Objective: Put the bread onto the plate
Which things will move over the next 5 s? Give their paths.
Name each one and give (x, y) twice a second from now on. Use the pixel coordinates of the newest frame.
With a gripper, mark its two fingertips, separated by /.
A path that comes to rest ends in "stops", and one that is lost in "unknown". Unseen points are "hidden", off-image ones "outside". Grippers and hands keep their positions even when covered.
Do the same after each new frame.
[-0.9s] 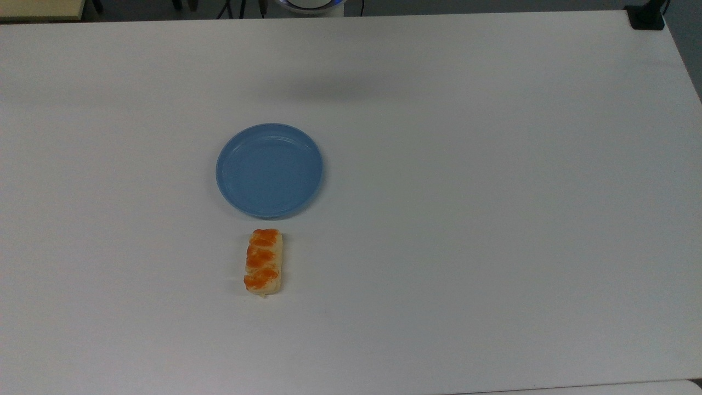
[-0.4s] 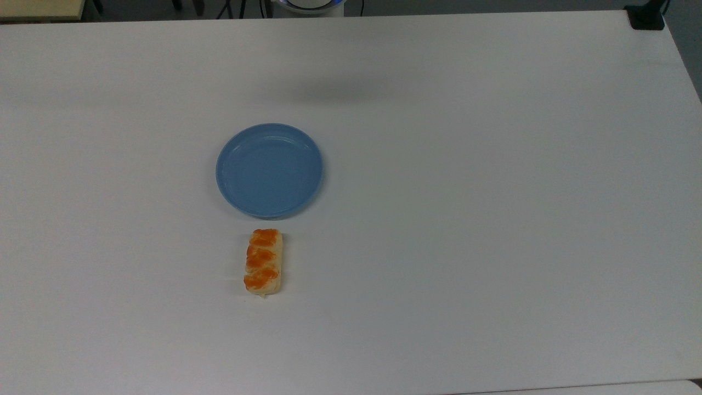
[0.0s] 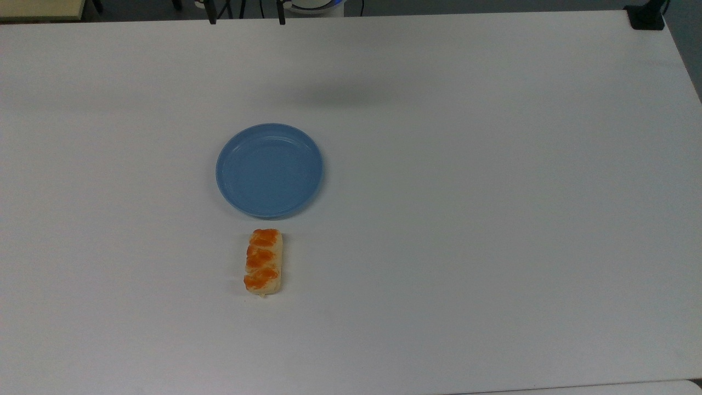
toasted bread loaf: (263, 262) (263, 262) (263, 262) (263, 262) (263, 262) (263, 262) (263, 262) (263, 262) (261, 262) (252, 223) (256, 177)
gripper: (218, 22)/(280, 22) (222, 23)/(283, 23) (227, 25)/(288, 24) (228, 32)/(289, 31) (223, 85)/(283, 86) (229, 177)/(284, 178) (237, 221)/(289, 221) (240, 240)/(290, 244) (253, 251)/(275, 253) (238, 219)/(262, 221) (242, 153)/(264, 153)

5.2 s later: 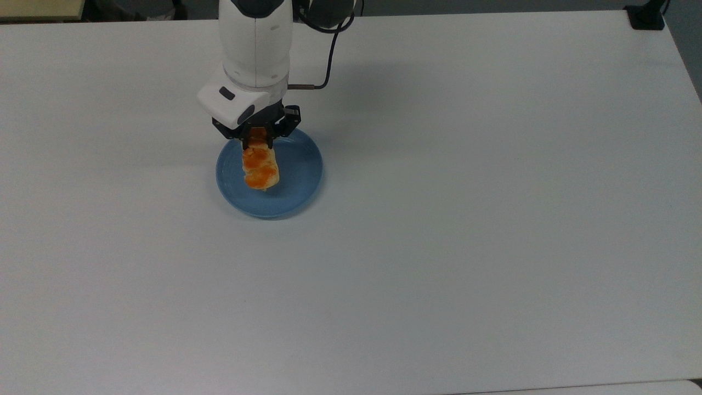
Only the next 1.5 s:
toasted bread loaf: (260, 159) (272, 156) stops
gripper: (247, 147)/(269, 146) (260, 147)/(285, 146) (248, 142)/(295, 145) (216, 83)/(271, 92)

